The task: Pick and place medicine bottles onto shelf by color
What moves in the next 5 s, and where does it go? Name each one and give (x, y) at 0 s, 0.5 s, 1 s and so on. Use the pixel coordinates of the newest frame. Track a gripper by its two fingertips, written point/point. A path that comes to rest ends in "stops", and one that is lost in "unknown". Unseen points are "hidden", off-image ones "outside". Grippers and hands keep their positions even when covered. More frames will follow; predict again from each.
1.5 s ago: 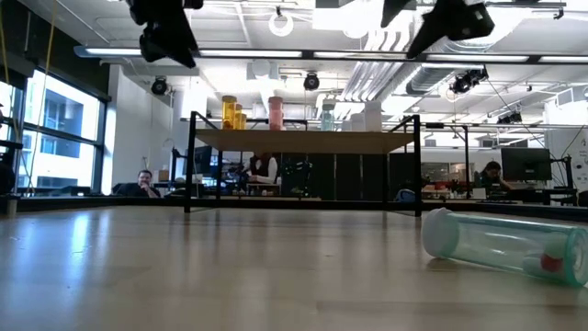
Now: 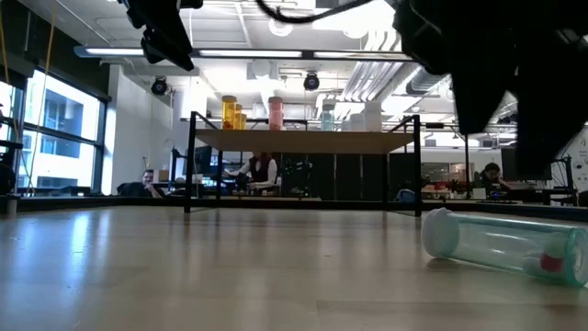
teal translucent pill bottle: (507, 246) (498, 243) (489, 239) (484, 237) hidden hidden hidden hidden hidden hidden hidden
robot's left gripper: (191, 68)/(189, 54) (191, 68)/(190, 54) (190, 57)/(187, 41) (200, 34)/(197, 22) (201, 39)/(197, 25) (202, 33)/(195, 16) outside outside outside outside outside
robot's right gripper: (470, 142)/(522, 177) (511, 256)/(570, 279) (533, 280)/(564, 289) (395, 183)/(415, 198) (224, 42)/(236, 62) outside outside outside outside outside outside

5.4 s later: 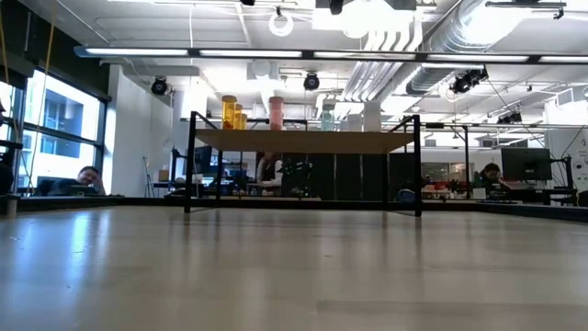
teal translucent pill bottle: hidden hidden (283, 8) (310, 28) (318, 40) (325, 50) (325, 51) (324, 52) (326, 56) (337, 60) (333, 59)
robot's left gripper: outside outside (288, 6)/outside (317, 36)/(320, 30) (329, 54)/(333, 49) (330, 54)/(333, 48) (329, 55)/(332, 49) (329, 55)/(332, 49) (325, 63)/(331, 52) (313, 49)/(321, 33) (288, 11)/outside
robot's right gripper: outside outside/(295, 12) (325, 18)/(329, 33) outside/(328, 4) (329, 10)/(328, 29) (324, 33)/(324, 51) (324, 37)/(324, 48) (324, 38)/(324, 47) (325, 41)/(326, 50) (333, 50)/(335, 57) (329, 45)/(332, 50)

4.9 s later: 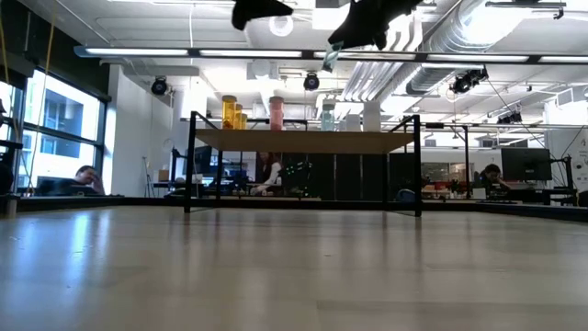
teal translucent pill bottle: (334, 53) (331, 82) (329, 104) (329, 113) stops
robot's left gripper: (294, 15)/outside (277, 10)/outside (274, 19)/(282, 2) (274, 19)/(282, 3) (273, 22)/(281, 6) (273, 22)/(281, 7) (273, 22)/(280, 7) (271, 23)/(278, 8) (242, 3)/outside (224, 0)/outside (190, 23)/(189, 1)
robot's right gripper: (329, 44)/(332, 49) (327, 74)/(329, 78) (325, 99)/(327, 102) (326, 106)/(329, 108) (325, 105)/(328, 109) (323, 104)/(327, 109) (319, 99)/(324, 104) (315, 91)/(320, 97) (317, 52)/(321, 59) (318, 14)/(321, 23) outside/(319, 10)

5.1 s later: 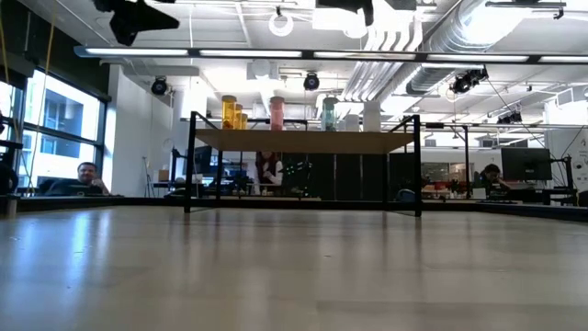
robot's left gripper: (183, 24)/(180, 2) outside outside outside (176, 8)/outside stops
robot's right gripper: outside/(318, 3) (340, 0)/(348, 10) (352, 24)/(360, 32) (345, 73)/(353, 79) (343, 89)/(353, 97) (341, 107)/(352, 113) (341, 113)/(351, 119) (344, 115)/(354, 120) (349, 117)/(360, 122) (352, 118)/(361, 122) (358, 113)/(366, 117)

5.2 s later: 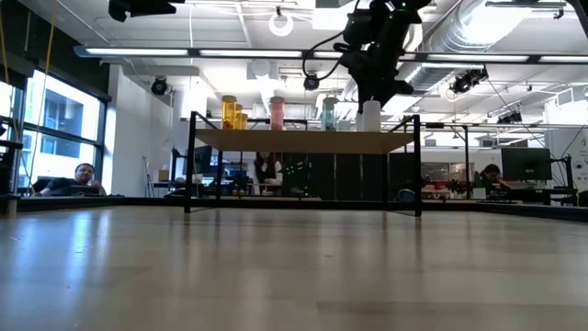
small white medicine bottle: (345, 128) (345, 128) (345, 128) (345, 128) (345, 128) (345, 128) (345, 128) (345, 128) (347, 128) (353, 126) (358, 125)
robot's left gripper: (178, 11)/(186, 3) (178, 11)/(186, 3) (178, 11)/(186, 3) (176, 13)/(186, 5) (177, 9)/(187, 3) (173, 13)/(185, 8) (172, 18)/(184, 13) stops
robot's right gripper: (360, 113)/(368, 117) (362, 115)/(371, 118) (359, 113)/(372, 119) (354, 103)/(366, 110) (337, 93)/(348, 100) (331, 82)/(341, 89) (336, 108)/(341, 112) (338, 123)/(343, 127) (342, 126)/(345, 128) (350, 124)/(353, 126) (358, 123)/(361, 125)

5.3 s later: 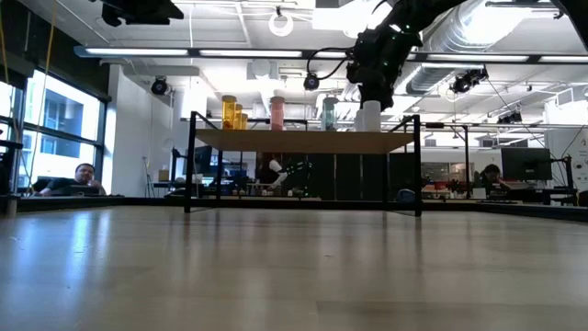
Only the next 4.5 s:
robot's left gripper: (171, 23)/(184, 18) (171, 23)/(184, 18) (171, 23)/(184, 18) (171, 23)/(184, 19) (173, 26)/(185, 20) (171, 30)/(177, 17) (160, 35)/(153, 13) (162, 70)/(154, 50) (166, 97)/(161, 79) (166, 97)/(161, 79)
robot's right gripper: (357, 122)/(360, 126) (360, 124)/(364, 128) (356, 123)/(360, 126) (355, 122)/(360, 127) (348, 103)/(355, 108) (341, 62)/(348, 73) (315, 23)/(322, 39) outside/(338, 4) (377, 3)/(380, 22) (421, 36)/(419, 58)

